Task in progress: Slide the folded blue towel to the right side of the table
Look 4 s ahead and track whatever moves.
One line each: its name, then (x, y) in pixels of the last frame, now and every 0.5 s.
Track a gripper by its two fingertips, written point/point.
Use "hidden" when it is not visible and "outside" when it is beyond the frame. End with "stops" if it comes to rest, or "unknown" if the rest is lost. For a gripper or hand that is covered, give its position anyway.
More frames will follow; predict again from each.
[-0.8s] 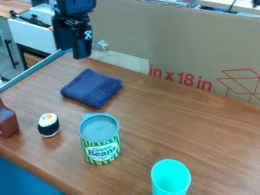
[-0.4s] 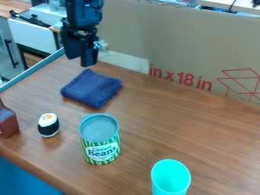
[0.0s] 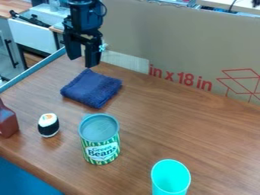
folded blue towel: (91, 88) (91, 88) (98, 90) (113, 94) (129, 98) (177, 117) (194, 126) (204, 131) (210, 134)
black robot gripper: (74, 59)/(92, 67) (71, 68)/(90, 76) (76, 77)/(95, 84) (92, 84)/(110, 91) (108, 90)/(126, 99) (151, 108)/(173, 118) (164, 101)/(188, 111) (168, 88)/(194, 98) (171, 81)/(198, 90)

